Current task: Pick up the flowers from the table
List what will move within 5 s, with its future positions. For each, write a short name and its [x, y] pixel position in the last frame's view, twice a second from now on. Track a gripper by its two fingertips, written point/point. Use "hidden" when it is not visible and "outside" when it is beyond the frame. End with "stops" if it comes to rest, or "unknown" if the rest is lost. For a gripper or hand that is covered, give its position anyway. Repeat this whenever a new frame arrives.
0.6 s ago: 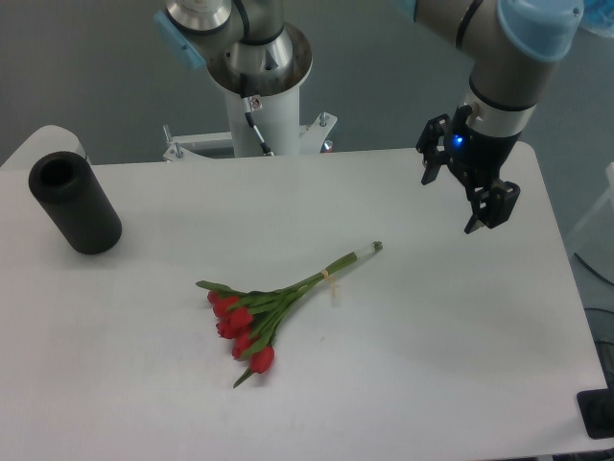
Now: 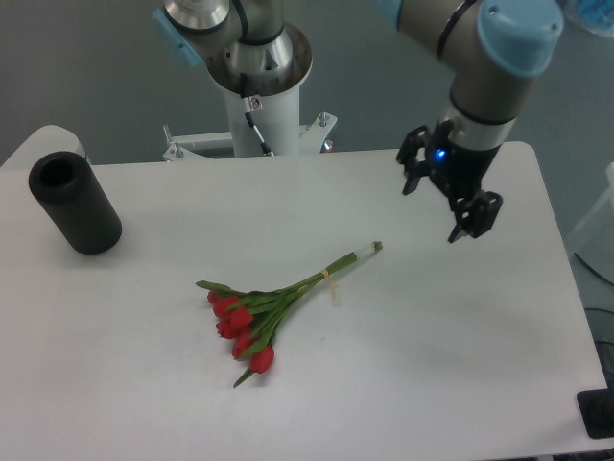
gripper: [455, 236]/[414, 193] [381, 259]/[336, 221] [322, 293]/[278, 263] [304, 297]/[266, 264] [294, 309]/[259, 277] [298, 314]/[259, 288] [298, 319]/[258, 295] [289, 319]/[265, 304] [287, 316]/[272, 306] [292, 318]/[278, 309] [299, 315]/[284, 306]

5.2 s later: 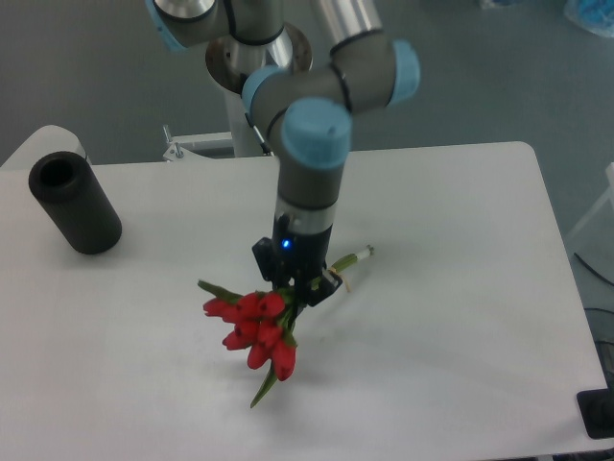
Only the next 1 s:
red tulip bouquet: [275, 315] [286, 275] [299, 253]
gripper: [299, 313]/[282, 304] [311, 274]/[290, 263] [326, 256]/[304, 245]

